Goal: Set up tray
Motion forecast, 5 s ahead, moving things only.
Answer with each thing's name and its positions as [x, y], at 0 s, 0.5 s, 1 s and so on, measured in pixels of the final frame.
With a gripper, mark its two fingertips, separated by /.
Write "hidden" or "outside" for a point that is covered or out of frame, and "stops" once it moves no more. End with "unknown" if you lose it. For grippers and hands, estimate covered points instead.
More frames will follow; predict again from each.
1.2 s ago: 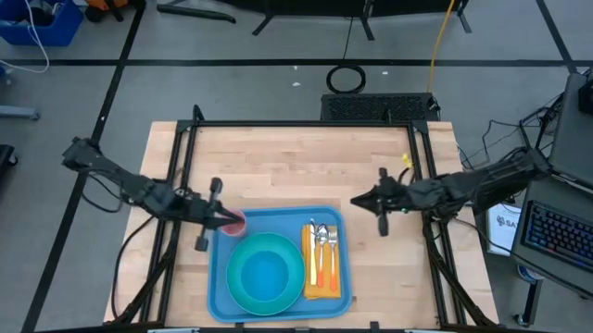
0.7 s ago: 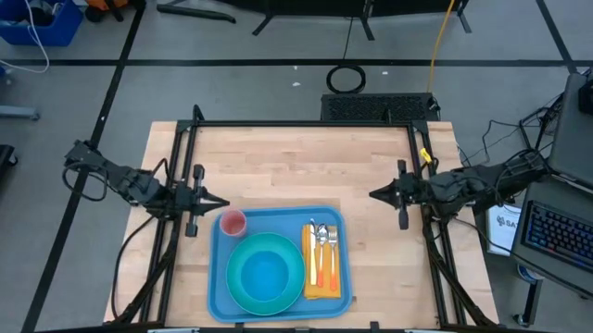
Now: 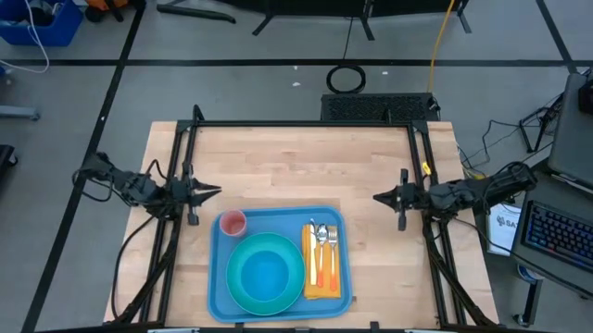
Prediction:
robot's left gripper: [221, 188]/[222, 191] [222, 177]/[223, 179] stops
robot's right gripper: [374, 197]/[374, 197] [373, 193]/[373, 193] [374, 184]/[374, 184] stops

